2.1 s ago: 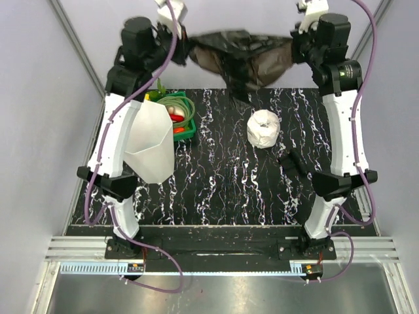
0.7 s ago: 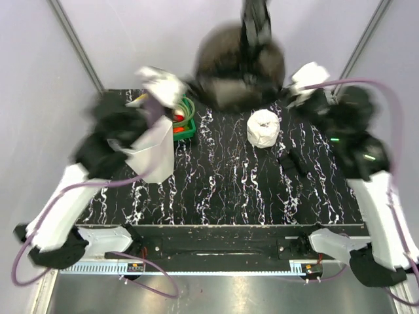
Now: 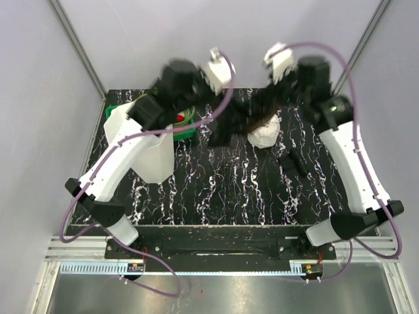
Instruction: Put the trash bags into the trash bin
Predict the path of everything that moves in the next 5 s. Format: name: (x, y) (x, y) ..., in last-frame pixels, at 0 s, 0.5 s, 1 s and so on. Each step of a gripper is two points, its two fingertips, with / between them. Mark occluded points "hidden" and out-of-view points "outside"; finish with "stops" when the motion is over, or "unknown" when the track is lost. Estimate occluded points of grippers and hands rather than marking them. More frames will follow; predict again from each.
unfolded black trash bag: (241, 116) (246, 124) (251, 131) (257, 139) (244, 125) (247, 60) (250, 106) (244, 99) (228, 94) (223, 106) (218, 119)
robot's left gripper: (214, 91)/(214, 91) (171, 40)/(171, 40) (222, 80)/(222, 80) (220, 137)/(220, 137) (200, 76)/(200, 76) (203, 78)/(203, 78) (210, 93)/(210, 93) (194, 77)/(194, 77) (172, 66)/(172, 66) (153, 60)/(153, 60) (197, 87)/(197, 87)
robot's right gripper: (274, 86)/(274, 86) (332, 43)/(332, 43) (275, 92)/(275, 92) (267, 138)/(267, 138) (286, 111)/(286, 111) (279, 94)/(279, 94) (279, 107)/(280, 107) (282, 98)/(282, 98) (271, 98)/(271, 98) (261, 85)/(261, 85) (270, 138)/(279, 130)

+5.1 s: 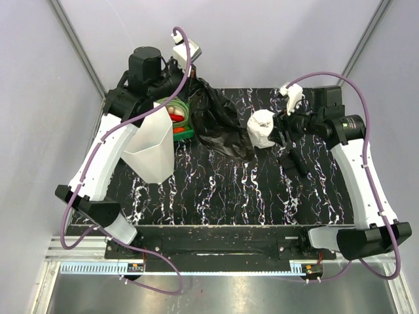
unfolded black trash bag: (217, 122) (228, 131) (241, 134) (242, 132) (233, 134) (232, 133) (242, 132) (248, 129) (251, 124) (258, 113) (267, 97)
robot's left gripper: (203, 84)/(203, 84) (223, 93)/(223, 93) (225, 93)/(225, 93) (222, 98)/(222, 98) (223, 97)/(223, 97) (224, 96)/(224, 96) (223, 102)/(226, 105) (201, 87)/(219, 101) (204, 92)/(220, 109) (208, 105)/(222, 119) (219, 117)/(235, 127)
robot's right gripper: (268, 137)/(280, 128) (234, 141)/(247, 122) (242, 126)/(243, 124) (251, 118)/(251, 118) (242, 129)/(250, 120) (240, 133)/(242, 131) (249, 118)/(249, 118) (259, 97)/(259, 97) (264, 89)/(264, 89) (265, 77)/(265, 77) (270, 58)/(270, 58)

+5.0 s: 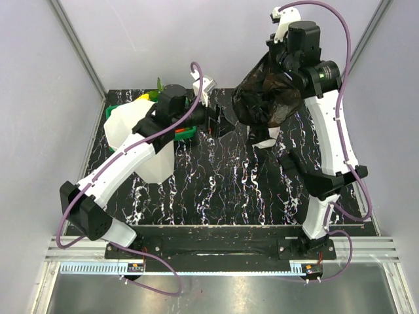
unfolded black trash bag: (267, 97) (263, 92) (263, 94) (261, 95) (257, 98) (255, 104) (251, 107) (252, 94) (255, 55) (262, 26) (255, 84)
robot's left gripper: (219, 117)/(235, 127) (227, 127)/(244, 135) (230, 122)/(249, 130) (237, 111)/(253, 121) (239, 117)/(240, 117) (231, 108)/(231, 108) (206, 96)/(206, 96) (207, 82)/(207, 82) (208, 24)/(208, 24) outside (227, 88)/(227, 88)
robot's right gripper: (270, 58)/(270, 58) (270, 54)/(270, 54) (267, 57)/(267, 57) (265, 61)/(265, 61) (271, 64)/(271, 64) (275, 80)/(275, 80) (300, 90)/(300, 90) (283, 87)/(283, 87) (289, 12)/(289, 12) outside (275, 81)/(275, 81)

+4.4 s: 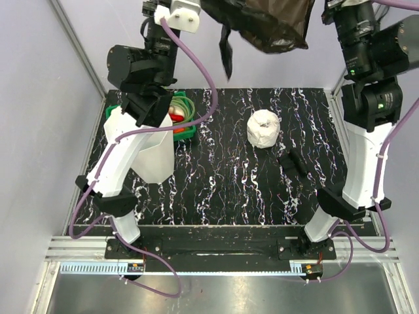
unfolded black trash bag: (263, 18) (256, 77) (249, 135) (248, 106) (249, 58) (252, 33) (255, 95) (250, 112) (254, 56) (261, 18) (259, 108)
robot's left gripper: outside (230, 84)/(230, 84) (219, 121)/(219, 121) (210, 117)/(210, 117) (204, 28)/(204, 28) outside (231, 121)/(231, 121) (220, 136)/(220, 136) (192, 28)/(192, 28) outside (216, 148)/(216, 148)
robot's right gripper: outside (276, 71)/(276, 71) (273, 132)/(273, 132) (266, 130)/(266, 130) (280, 29)/(280, 29) outside (277, 134)/(277, 134) (279, 138)/(279, 138) (295, 20)/(295, 20) outside (271, 149)/(271, 149)

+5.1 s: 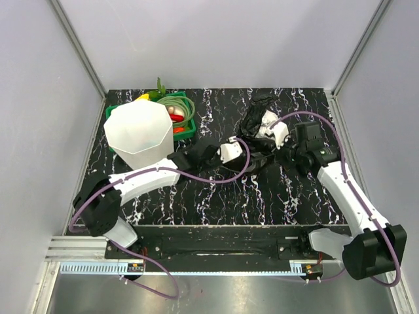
unfolded black trash bag: (255, 141) (253, 128) (251, 115) (249, 102) (256, 119) (264, 137) (271, 144) (280, 149) (283, 152) (281, 154) (268, 148)
robot's left gripper: (211, 157)/(211, 157) (183, 95)/(183, 95) (187, 103)/(187, 103) (187, 87)/(204, 108) (222, 89)/(235, 115) (246, 115)/(255, 137) (253, 116)/(265, 135) (259, 127)/(275, 142) (270, 129)/(290, 143) (274, 127)/(280, 132) (265, 129)/(265, 129)
robot's right gripper: (275, 159)/(275, 159) (298, 89)/(298, 89) (317, 71)/(317, 71) (308, 74)/(308, 74) (292, 88)/(292, 88) (280, 96)/(280, 96) (282, 105)/(282, 105) (281, 104)/(281, 104) (279, 102)/(279, 102) (279, 102)/(279, 102) (274, 101)/(291, 98)

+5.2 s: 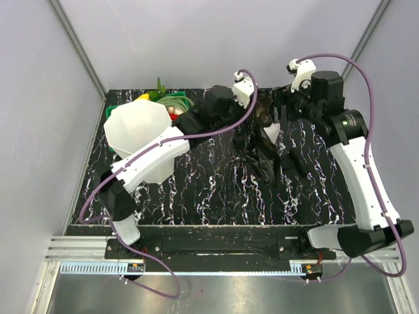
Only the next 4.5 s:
unfolded black trash bag: (258, 143) (241, 137) (245, 138) (245, 129) (241, 114) (237, 108) (233, 111) (228, 113) (230, 119) (211, 95)
robot's left gripper: (244, 113)/(244, 113) (244, 110)/(244, 110) (245, 113)/(245, 113) (235, 115)/(235, 115) (205, 107)/(205, 107) (175, 96)/(175, 96) (157, 91)/(157, 91) (169, 94)/(170, 95) (193, 96)/(194, 97) (158, 67)/(158, 67)
robot's right gripper: (268, 109)/(290, 102) (249, 133)/(264, 124) (246, 136)/(249, 133) (259, 129)/(259, 129) (282, 115)/(282, 115) (297, 96)/(297, 96) (297, 92)/(297, 92) (282, 91)/(282, 91) (263, 100)/(263, 100) (266, 76)/(266, 76)

